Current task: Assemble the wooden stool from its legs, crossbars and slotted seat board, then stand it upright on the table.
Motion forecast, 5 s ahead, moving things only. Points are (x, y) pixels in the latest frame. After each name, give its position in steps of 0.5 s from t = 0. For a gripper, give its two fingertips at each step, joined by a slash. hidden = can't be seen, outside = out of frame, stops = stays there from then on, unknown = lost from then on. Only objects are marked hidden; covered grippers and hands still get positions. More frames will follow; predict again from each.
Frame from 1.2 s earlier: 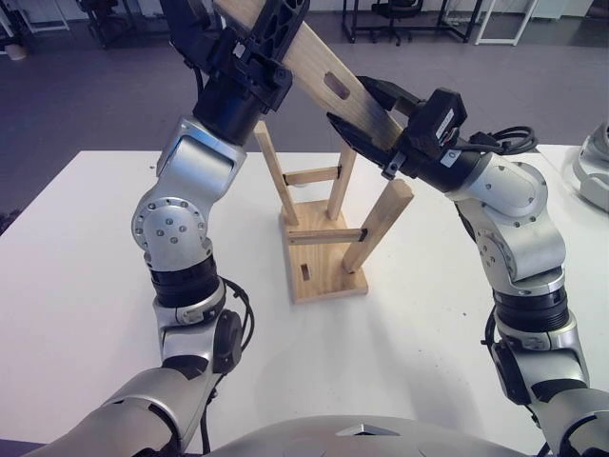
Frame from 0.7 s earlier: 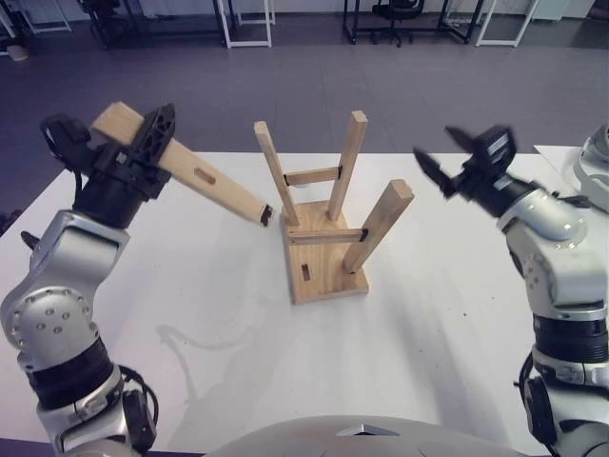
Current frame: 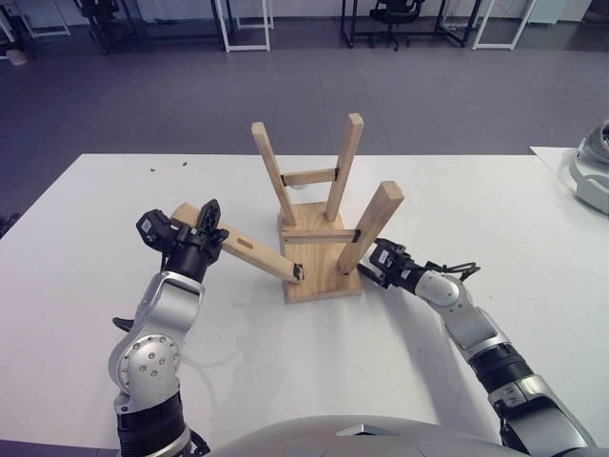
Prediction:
wooden leg with slot: (238, 245) (238, 236) (238, 229) (265, 227) (296, 239) (296, 242) (281, 240) (277, 239) (275, 238) (276, 239) (268, 241)
wooden stool seat with attached legs and crossbars: (324, 220) (309, 221) (303, 220) (326, 228) (371, 265) (365, 263) (335, 236) (328, 230) (327, 230) (327, 231) (326, 241)
left gripper: (215, 199)/(197, 213) (228, 187)/(211, 195) (253, 196)/(229, 200) (294, 208)/(267, 205) (298, 213)/(270, 204) (259, 166)/(230, 155) (231, 131)/(204, 127) (248, 91)/(221, 87) (275, 51)/(249, 43) (295, 73)/(270, 60) (268, 176)/(246, 161)
right gripper: (355, 264)/(372, 239) (342, 265)/(357, 240) (340, 259)/(355, 235) (349, 242)/(366, 217) (367, 258)/(385, 232) (395, 315)/(407, 288) (375, 241)/(394, 226) (394, 154)/(411, 145) (423, 65)/(436, 59) (410, 77)/(424, 72) (369, 159)/(389, 144)

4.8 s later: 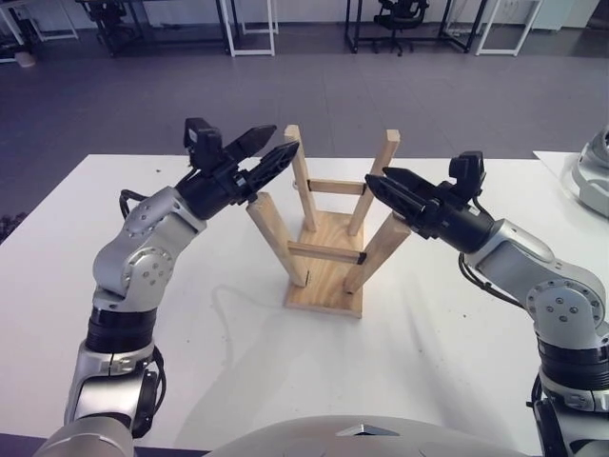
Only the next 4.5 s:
wooden leg with slot: (278, 241) (252, 241) (254, 223) (269, 198) (276, 197) (284, 238) (283, 237) (283, 235) hidden (265, 341)
wooden stool seat with attached legs and crossbars: (328, 232) (324, 255) (321, 256) (320, 246) (324, 247) (332, 257) (331, 256) (329, 255) (335, 231) (336, 278)
left gripper: (299, 142)/(277, 126) (221, 228)/(199, 215) (217, 260)/(195, 247) (237, 262)/(215, 248) (255, 296)/(233, 282) (249, 284)/(230, 260) (259, 295)/(247, 272) (269, 306)/(265, 285) (235, 243)/(231, 249) (245, 240)/(240, 252)
right gripper: (365, 176)/(383, 169) (374, 133)/(399, 108) (379, 187)/(402, 158) (397, 284)/(412, 263) (387, 303)/(402, 280) (422, 290)/(431, 262) (404, 297)/(414, 271) (387, 303)/(397, 281) (429, 214)/(434, 222) (429, 230)/(431, 243)

